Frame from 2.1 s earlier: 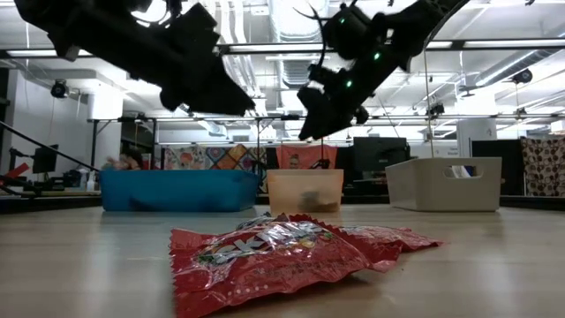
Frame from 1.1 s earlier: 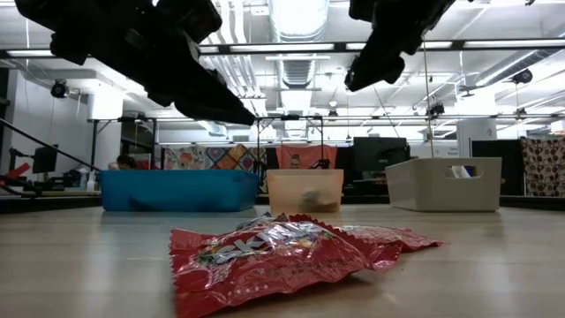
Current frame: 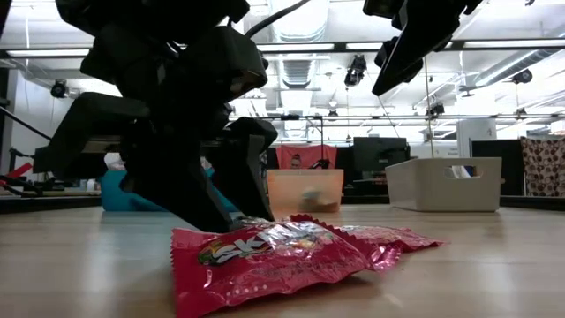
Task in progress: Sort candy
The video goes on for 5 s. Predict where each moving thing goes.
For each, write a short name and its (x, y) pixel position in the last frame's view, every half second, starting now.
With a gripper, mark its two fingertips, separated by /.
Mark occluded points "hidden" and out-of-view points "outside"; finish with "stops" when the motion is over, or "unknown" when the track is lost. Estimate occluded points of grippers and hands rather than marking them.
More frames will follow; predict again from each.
brown wrapped mini candy bar: (249, 227) (224, 217) (248, 84) (263, 66) (282, 84) (290, 82) (352, 103) (425, 143) hidden hidden hidden
robot's left gripper: (266, 226)/(235, 242) (239, 225)/(237, 226) (246, 104)/(246, 103) (259, 87)/(259, 86) (277, 94)/(278, 93) (280, 95)/(282, 90) (254, 118)/(256, 113) (250, 120)/(252, 115) (249, 121)/(251, 116) (227, 131)/(228, 127) (197, 89)/(193, 81)
robot's right gripper: (387, 77)/(377, 92) (381, 73)/(368, 88) (340, 65)/(327, 74) (287, 60)/(280, 58) (270, 60)/(265, 60) (271, 56)/(270, 56) (317, 89)/(318, 90) (415, 147)/(417, 146) (407, 148)/(416, 145) (389, 128)/(389, 135) (413, 82)/(404, 95)

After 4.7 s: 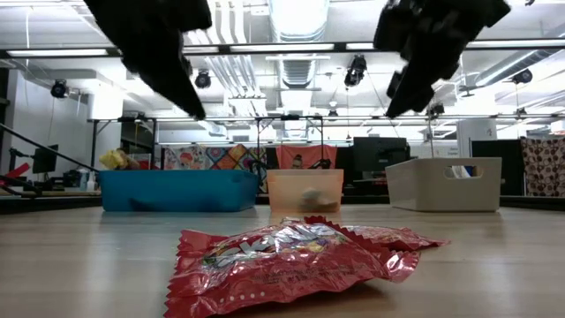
red Skittles packet: (378, 239) (378, 239) (378, 239) (378, 239) (371, 237) (365, 235) (391, 238) (397, 239) (397, 239) (397, 239) (393, 237)
silvery dark wrapped mini candy bar: (292, 228) (292, 228) (292, 228) (292, 228) (275, 228) (259, 229) stops
robot's left gripper: (202, 118)/(200, 113) (196, 79)/(192, 69) (196, 79)/(192, 70) (185, 91)/(180, 85) (188, 92)/(182, 89) (170, 113)/(155, 109) (163, 115)/(144, 106) (178, 94)/(159, 81) (178, 96)/(160, 84) (178, 111)/(159, 101) (178, 110)/(160, 100)
robot's right gripper: (394, 107)/(389, 117) (431, 62)/(417, 83) (468, 106)/(431, 132) (369, 197)/(353, 198) (326, 254)/(324, 245) (326, 248)/(326, 248) (329, 149)/(329, 149) (394, 157)/(394, 157) (390, 120)/(388, 146) (389, 191)/(369, 185) (385, 238)/(374, 220)

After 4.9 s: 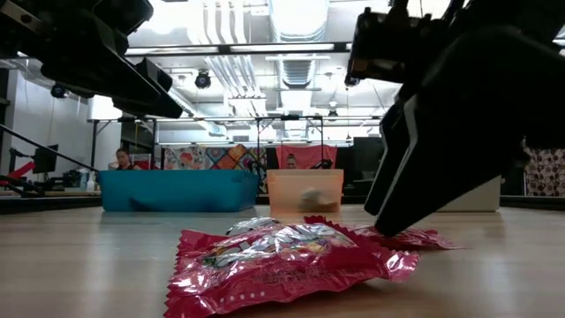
red Skittles packet: (397, 239) (375, 227) (351, 204) (305, 140) (245, 99) (230, 104) (220, 147) hidden hidden hidden hidden
robot's left gripper: (178, 111)/(159, 101) (179, 110)/(160, 99) (183, 46)/(166, 31) (149, 35)/(132, 19) (146, 56)/(138, 48) (147, 63)/(141, 53) (149, 63)/(144, 54) (152, 61)/(148, 50) (176, 76)/(171, 67) (187, 116)/(186, 105) (221, 151)/(232, 138)
robot's right gripper: (385, 228)/(373, 212) (385, 280)/(377, 260) (374, 234)/(372, 233) (318, 142)/(318, 142) (247, 103)/(247, 103) (237, 105)/(238, 105) (224, 138)/(226, 138) (219, 149)/(230, 149) (250, 79)/(257, 89) (354, 86)/(354, 98) (443, 91)/(429, 102)

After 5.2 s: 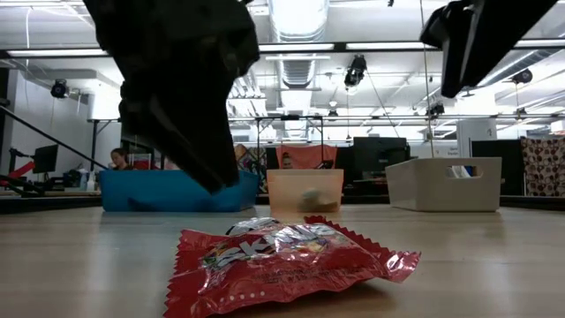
silvery dark wrapped mini candy bar: (255, 229) (255, 229) (254, 229) (248, 225) (282, 147) (316, 69) (343, 10) (350, 5) hidden hidden (418, 143)
robot's left gripper: (218, 183)/(231, 178) (240, 182)/(264, 184) (243, 209)/(280, 217) (254, 228)/(276, 239) (255, 212)/(255, 212) (323, 20)/(323, 20) (320, 30)/(320, 30) (334, 11)/(335, 11) (335, 8)/(336, 7) (318, 32)/(328, 25) (288, 74)/(297, 68)
robot's right gripper: (466, 85)/(449, 96) (500, 79)/(478, 90) (509, 76)/(485, 87) (500, 75)/(478, 86) (498, 73)/(473, 82) (448, 26)/(424, 41) outside/(345, 11) outside/(346, 22) (345, 8)/(345, 10) (359, 37)/(360, 38) (419, 118)/(420, 117)

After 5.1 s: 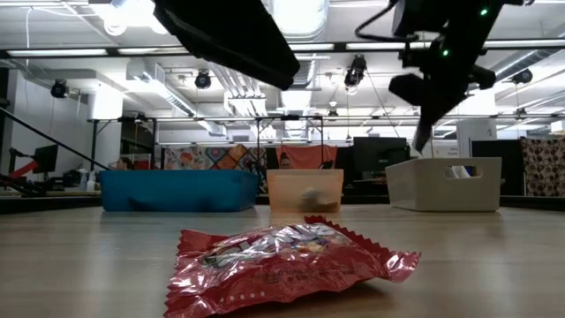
red Skittles packet: (284, 266) (284, 266) (284, 266) (284, 266) (284, 266) (291, 262) (303, 256) (276, 213) (239, 161) (202, 109) (180, 161)
silvery dark wrapped mini candy bar: (418, 143) (429, 150) hidden hidden hidden hidden hidden hidden hidden hidden hidden
robot's left gripper: (288, 78)/(294, 69) (255, 100)/(247, 82) (207, 110)/(173, 89) (258, 115)/(247, 81) (279, 140)/(273, 106) (299, 203)/(301, 202) (303, 261)/(313, 283) (303, 256)/(305, 265) (264, 156)/(264, 157) (208, 102)/(210, 105) (180, 158)/(183, 160)
robot's right gripper: (424, 124)/(424, 124) (425, 139)/(433, 135) (410, 122)/(421, 121) (404, 111)/(415, 113) (404, 111)/(414, 113) (404, 111)/(414, 113) (404, 112)/(414, 113) (405, 112)/(414, 113) (405, 112)/(415, 113) (404, 111)/(414, 113) (396, 107)/(405, 106)

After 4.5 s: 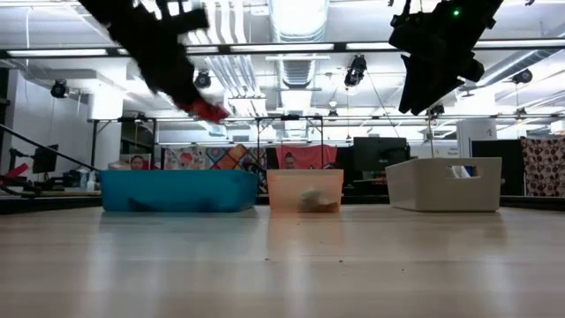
red Skittles packet: (202, 109) (180, 161) hidden hidden hidden hidden hidden hidden hidden hidden hidden
robot's left gripper: (208, 102)/(210, 105) (180, 158)/(183, 160) (194, 144)/(199, 148) (178, 86)/(171, 77) (150, 68)/(140, 57) (146, 67)/(131, 56) (156, 113)/(155, 104) (158, 119)/(157, 110) (158, 123)/(158, 114) stops
robot's right gripper: (404, 111)/(414, 113) (396, 107)/(405, 106) (380, 98)/(387, 95) (391, 53)/(389, 57) (433, 58)/(428, 64) (450, 68)/(443, 73) (449, 85)/(444, 87) stops

